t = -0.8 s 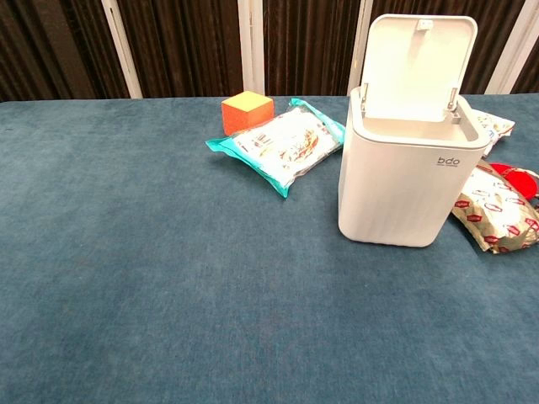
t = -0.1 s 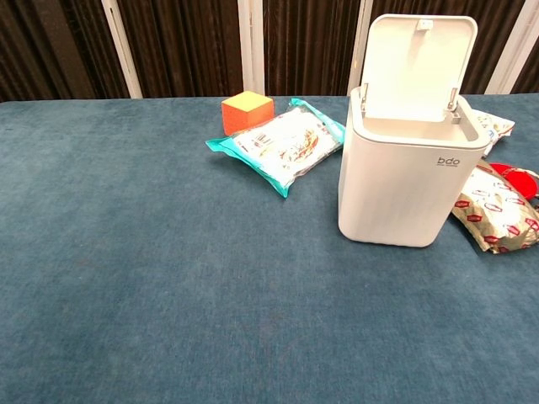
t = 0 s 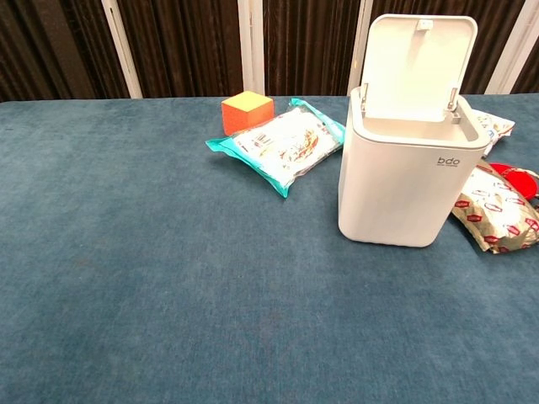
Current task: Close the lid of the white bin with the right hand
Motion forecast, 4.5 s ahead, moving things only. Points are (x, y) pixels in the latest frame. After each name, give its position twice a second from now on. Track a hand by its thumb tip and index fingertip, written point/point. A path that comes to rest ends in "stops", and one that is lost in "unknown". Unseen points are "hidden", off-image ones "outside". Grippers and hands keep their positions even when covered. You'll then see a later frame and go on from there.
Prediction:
white bin lid: (416, 67) (416, 67) (416, 67) (417, 66) (416, 73) (414, 93) (414, 111) stops
robot hand: outside outside (526, 8)/(531, 0) (495, 28)/(481, 13) (469, 54)/(435, 38) (460, 95)/(413, 79) (456, 139)/(405, 114) (454, 155)/(404, 124) (470, 139)/(421, 102) (527, 79)/(483, 14)

